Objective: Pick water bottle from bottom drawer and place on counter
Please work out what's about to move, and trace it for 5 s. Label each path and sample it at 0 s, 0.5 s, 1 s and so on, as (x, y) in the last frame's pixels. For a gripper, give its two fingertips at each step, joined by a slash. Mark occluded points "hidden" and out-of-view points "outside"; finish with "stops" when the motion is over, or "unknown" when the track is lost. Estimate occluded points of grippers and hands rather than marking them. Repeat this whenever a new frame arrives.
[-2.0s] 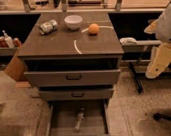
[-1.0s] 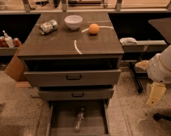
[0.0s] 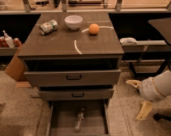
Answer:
robot gripper with yellow fingers: (126, 82)/(137, 120) (115, 88)/(125, 125) (104, 95)/(113, 129) (97, 100)/(105, 133) (97, 101)/(105, 134) (93, 102)/(100, 133) (88, 104)/(93, 132) (84, 106)/(86, 132) (82, 107)/(85, 133) (79, 107)/(82, 131) (77, 107)/(81, 131)

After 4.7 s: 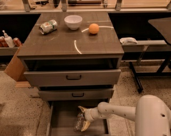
robot gripper with yellow fingers: (78, 107)/(81, 131) (76, 107)/(80, 131) (75, 108)/(79, 131) (73, 109)/(78, 131) (73, 109)/(78, 131) (74, 110)/(79, 131) (74, 112)/(79, 131) (73, 114)/(77, 130) (73, 116)/(76, 129) (72, 119)/(74, 128) (72, 120)/(74, 128)

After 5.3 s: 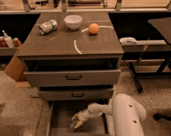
clear plastic water bottle: (79, 118) (81, 118) (83, 119) (86, 118) (88, 116) (93, 110) (98, 105) (99, 102) (100, 99) (105, 88) (107, 76)
robot gripper with yellow fingers: (72, 120)/(74, 128) (74, 119)/(76, 128) (76, 118)/(78, 127) (79, 117)/(80, 126) (81, 114)/(82, 124) (87, 109)/(87, 119) (91, 103)/(91, 113) (93, 99)/(93, 110) (95, 96)/(94, 107) (97, 87)/(98, 98) (99, 76)/(100, 88)

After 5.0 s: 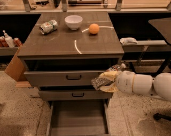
clear plastic water bottle: (107, 76) (106, 72) (102, 60) (97, 48) (94, 43) (90, 39) (85, 36) (79, 32) (75, 33) (72, 34) (71, 34)
robot gripper with yellow fingers: (99, 76)/(100, 88) (97, 72)/(99, 84) (94, 59)/(96, 72) (90, 44)/(92, 60) (87, 38)/(90, 54) (83, 34)/(87, 49) (78, 31)/(83, 44) (72, 28)/(76, 40) (68, 29)/(72, 41) (66, 30)/(70, 42) (64, 29)/(67, 41)

